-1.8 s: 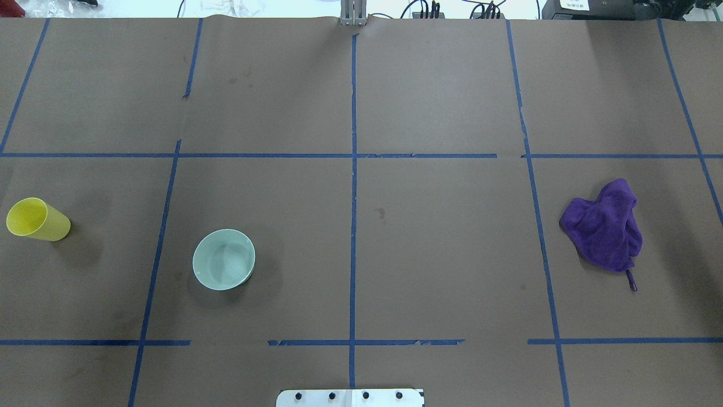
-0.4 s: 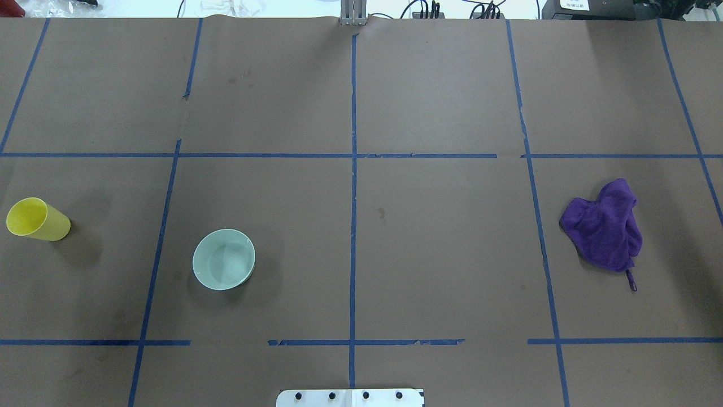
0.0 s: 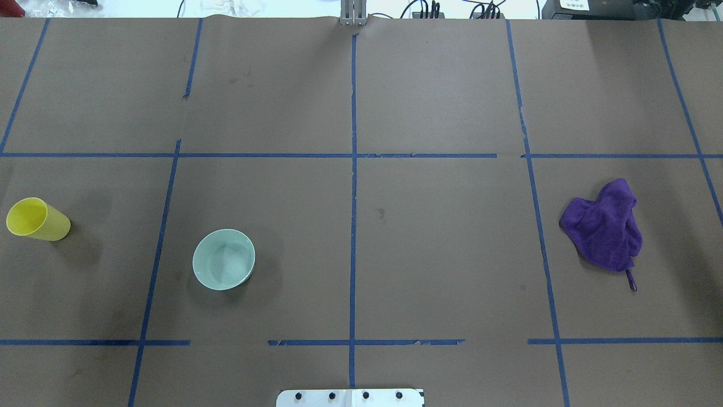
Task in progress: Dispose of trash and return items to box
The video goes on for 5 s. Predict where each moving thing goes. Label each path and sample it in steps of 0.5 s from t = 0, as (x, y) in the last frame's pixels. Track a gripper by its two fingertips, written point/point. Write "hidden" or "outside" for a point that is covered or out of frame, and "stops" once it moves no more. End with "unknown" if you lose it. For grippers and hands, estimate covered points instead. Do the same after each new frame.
robot's left gripper: outside outside outside/(19, 211) outside/(32, 218) (32, 215)/(52, 219) (24, 198)/(26, 199) outside outside outside outside outside

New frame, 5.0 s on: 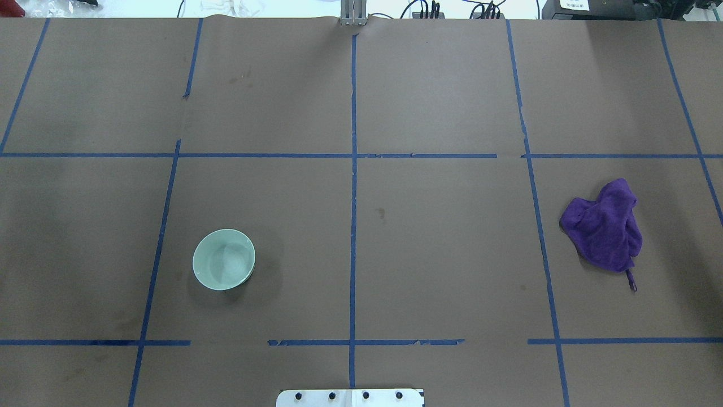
pale green bowl: (224, 259) (224, 259) (224, 259) (224, 259) (224, 259) (224, 259) (224, 259) (224, 259) (224, 259) (222, 254) (219, 228)
purple cloth: (604, 228) (604, 228) (604, 228) (604, 228) (603, 228) (600, 228) (653, 192) (716, 161) hidden hidden hidden
robot's left gripper: outside outside outside outside outside/(21, 155) (70, 204)/(101, 199) (146, 229)/(177, 222) (180, 251)/(211, 243) (188, 262)/(215, 256) (201, 261)/(207, 260) (201, 240)/(203, 239)
robot's right gripper: outside outside (690, 189)/outside (624, 202)/(663, 213) (587, 212)/(626, 226) (588, 222)/(603, 227) (656, 179)/(657, 179) outside outside outside outside

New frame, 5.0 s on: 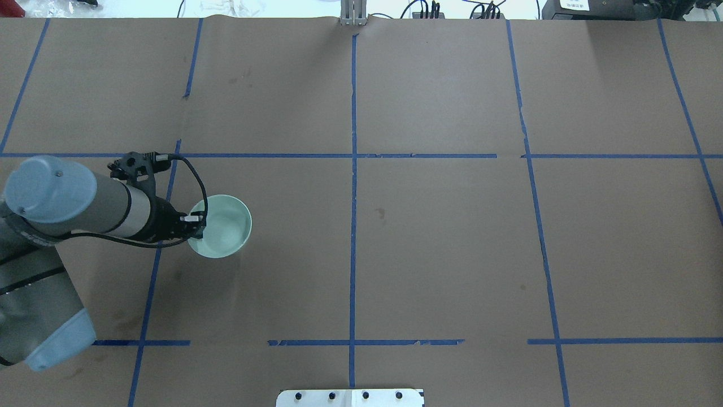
pale green bowl: (219, 226) (151, 172) (16, 136) hidden hidden hidden hidden hidden hidden hidden hidden
robot's left gripper: (199, 234)/(200, 234) (133, 175)/(135, 174) outside outside outside outside outside outside outside outside outside
robot's right gripper: outside outside outside outside outside (715, 169)/outside (710, 171)/outside (714, 166)/outside outside outside outside

